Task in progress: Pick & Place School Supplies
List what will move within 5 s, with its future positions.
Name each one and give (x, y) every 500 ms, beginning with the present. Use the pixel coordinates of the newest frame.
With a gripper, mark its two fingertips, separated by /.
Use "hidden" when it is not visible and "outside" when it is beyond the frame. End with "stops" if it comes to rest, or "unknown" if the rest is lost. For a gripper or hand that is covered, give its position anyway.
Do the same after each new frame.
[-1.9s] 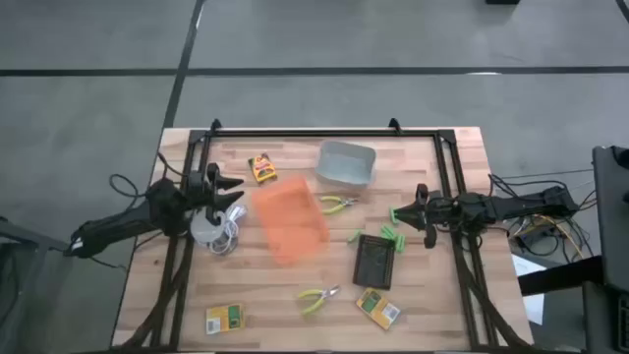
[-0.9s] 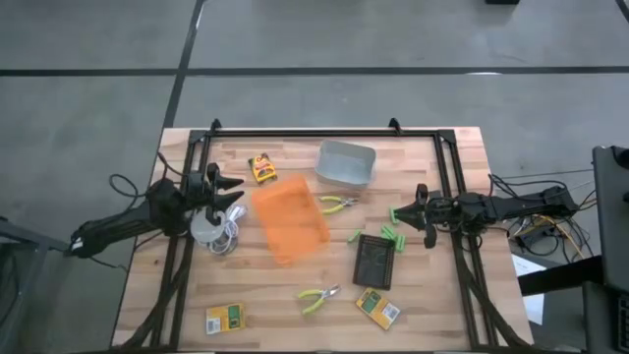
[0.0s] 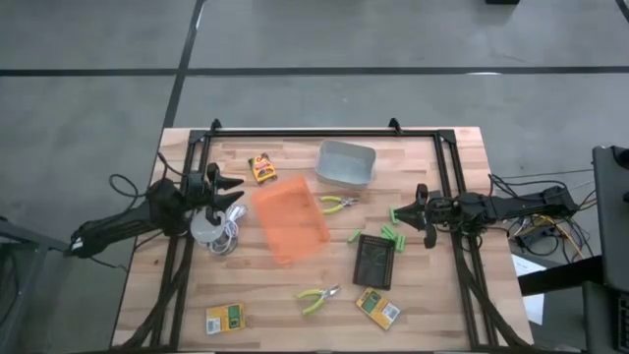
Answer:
robot's right gripper: (394, 216)/(394, 213) (394, 216)/(394, 213) (394, 216)/(394, 213) (394, 213)/(394, 210) (402, 197)/(402, 194) (402, 192)/(403, 190) (396, 195)/(399, 194) (398, 209)/(404, 208) (396, 212)/(403, 210) (390, 213)/(400, 210) (389, 214)/(399, 211)

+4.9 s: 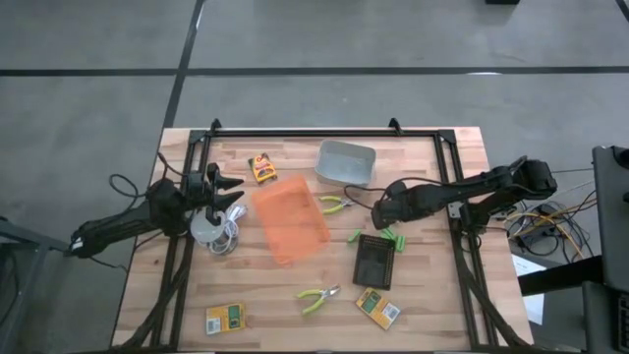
robot's right gripper: (390, 213)/(400, 210) (389, 216)/(399, 213) (389, 217)/(398, 214) (389, 216)/(395, 214) (390, 216)/(393, 215) (389, 205)/(393, 204) (379, 168)/(383, 167) (361, 148)/(364, 147) (351, 158)/(355, 157) (352, 165)/(356, 164) (355, 167)/(359, 166)

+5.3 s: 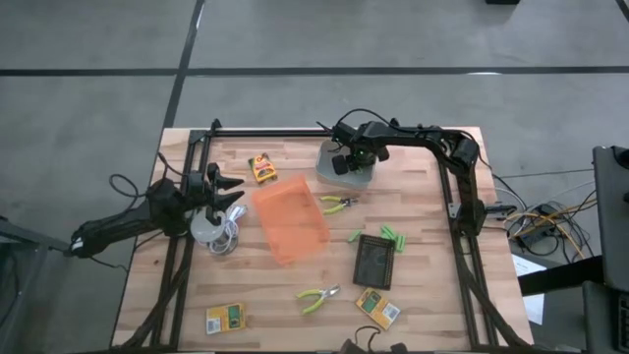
robot's right gripper: (355, 168)/(359, 167) (354, 168)/(360, 166) (349, 165)/(357, 163) (343, 142)/(352, 140) (360, 144)/(369, 140) (372, 173)/(381, 166) (382, 197)/(392, 193) (393, 216)/(403, 216) (403, 232)/(413, 234) (403, 237)/(414, 238) (401, 240)/(411, 243)

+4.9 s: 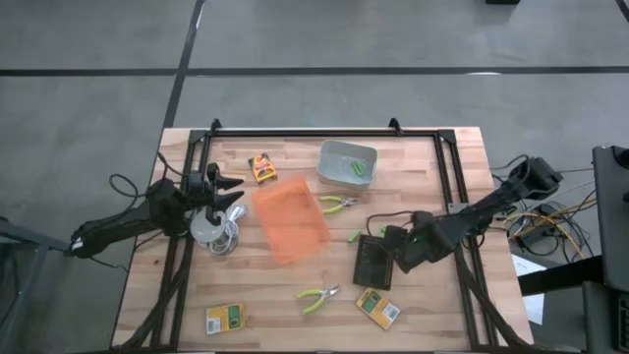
robot's right gripper: (401, 239)/(412, 242) (400, 241)/(410, 244) (398, 242)/(407, 245) (395, 237)/(404, 240) (398, 241)/(408, 244) (400, 243)/(410, 245) (403, 243)/(410, 245) (405, 244)/(410, 245) (407, 239)/(412, 240) (402, 211)/(406, 212) (400, 180)/(404, 179)

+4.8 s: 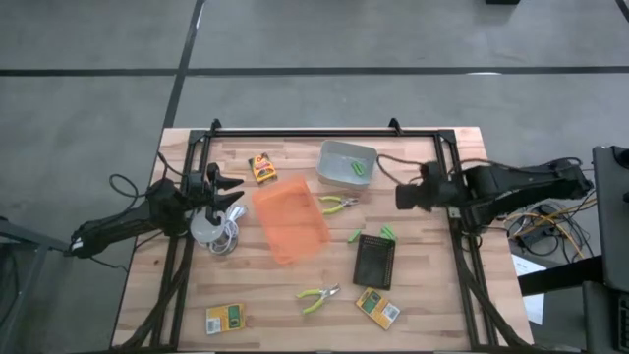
green battery: hidden hidden hidden (351, 160) (352, 168) (351, 172) (346, 174) stops
green battery: hidden hidden hidden (354, 159) (355, 167) (354, 171) (349, 173) stops
robot's right gripper: (402, 192)/(406, 192) (383, 165)/(387, 164) (352, 150)/(356, 149) (347, 159)/(351, 158) (344, 166)/(348, 165) (346, 169)/(349, 168) (344, 168)/(349, 166) (343, 155)/(348, 153) (376, 161)/(383, 157) (396, 203)/(405, 199) (392, 221)/(399, 216)

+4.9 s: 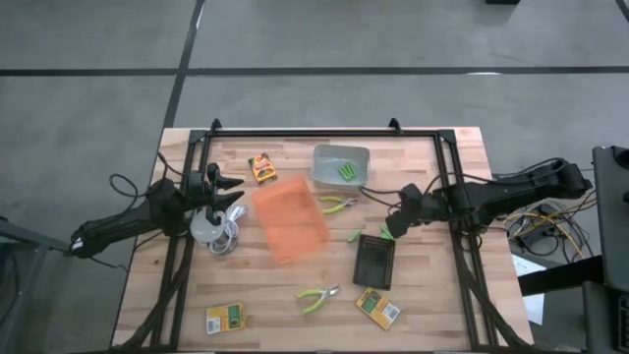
green battery: (386, 234) hidden hidden hidden hidden hidden hidden hidden hidden hidden (399, 235)
green battery: (390, 232) hidden hidden hidden hidden hidden hidden hidden hidden hidden (403, 232)
robot's right gripper: (390, 220)/(398, 216) (387, 227)/(394, 221) (385, 232)/(392, 226) (387, 234)/(394, 227) (395, 231)/(401, 227) (392, 221)/(397, 217) (387, 223)/(392, 220) (382, 228)/(392, 221) (389, 229)/(398, 223) (399, 227)/(410, 223) (396, 228)/(408, 227)

